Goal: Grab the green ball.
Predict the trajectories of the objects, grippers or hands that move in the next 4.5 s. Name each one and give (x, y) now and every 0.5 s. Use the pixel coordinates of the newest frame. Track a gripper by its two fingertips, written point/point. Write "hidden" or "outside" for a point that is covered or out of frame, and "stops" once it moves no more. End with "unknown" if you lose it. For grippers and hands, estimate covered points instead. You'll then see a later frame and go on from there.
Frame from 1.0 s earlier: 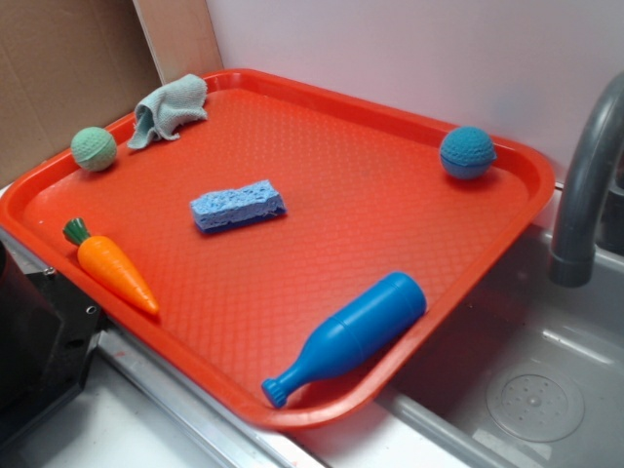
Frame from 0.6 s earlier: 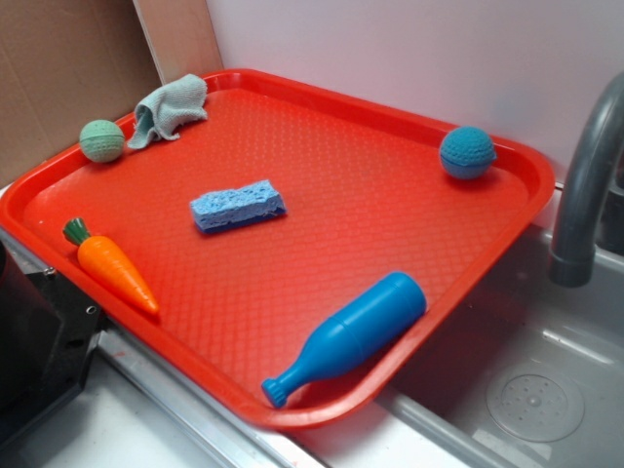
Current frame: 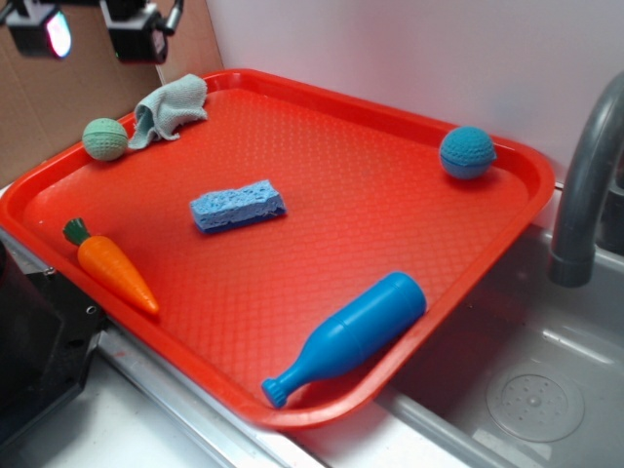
green ball: (104, 139) (105, 140) (105, 144) (105, 144) (105, 140) (106, 139) (106, 138) (106, 138) (111, 138) (117, 137)
robot's right gripper: (59, 54)/(137, 58) (43, 108)/(117, 101) (95, 149)/(157, 144) (92, 141)/(141, 140) (107, 60)/(128, 64) (87, 48)/(118, 52) (69, 46)/(137, 55) (53, 73)/(128, 75) (55, 133)/(122, 120) (82, 143)/(132, 133)

